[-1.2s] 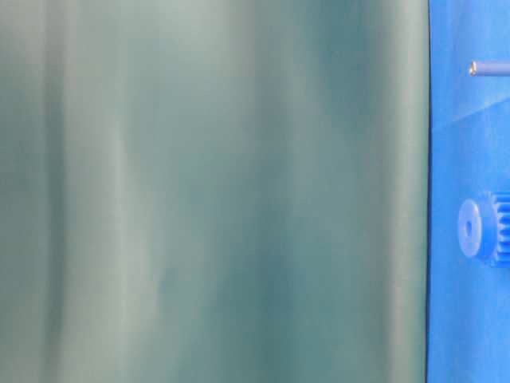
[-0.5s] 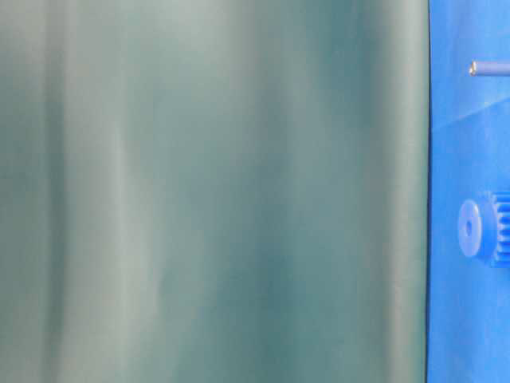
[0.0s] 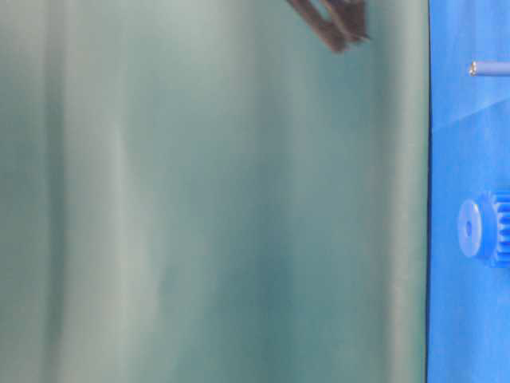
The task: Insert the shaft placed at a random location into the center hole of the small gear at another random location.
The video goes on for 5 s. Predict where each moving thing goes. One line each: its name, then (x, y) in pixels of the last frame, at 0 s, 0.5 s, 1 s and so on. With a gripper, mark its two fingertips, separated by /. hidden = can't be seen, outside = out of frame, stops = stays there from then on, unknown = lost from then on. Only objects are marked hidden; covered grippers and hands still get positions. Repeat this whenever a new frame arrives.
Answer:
metal shaft: (498, 69) (498, 69) (498, 69) (498, 69) (461, 75) (407, 85) (402, 132) (406, 183) (408, 220) (448, 226) (420, 230)
black robot gripper: (361, 41)/(341, 51) (467, 73)/(437, 67) (491, 81)/(468, 75) (483, 81)/(471, 77) (437, 85)/(432, 82) (381, 95)/(376, 92) (377, 143)/(373, 139) (383, 195)/(379, 191) (387, 232)/(383, 228) (427, 239)/(423, 235) (399, 242)/(395, 238)

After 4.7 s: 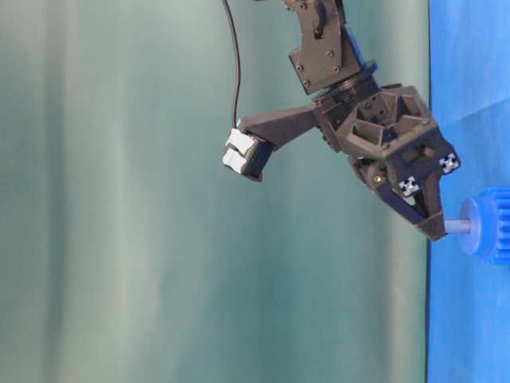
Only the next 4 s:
metal shaft: (458, 227) (400, 232) (397, 231) (447, 228) (470, 228) (478, 230) (484, 231) stops
black robot gripper: (437, 239)/(433, 235) (379, 243)/(375, 239) (377, 243)/(373, 239) (427, 240)/(423, 236) (450, 240)/(445, 236) (460, 243)/(453, 237) (469, 247)/(457, 237) (367, 239)/(356, 221) (294, 232)/(284, 210)

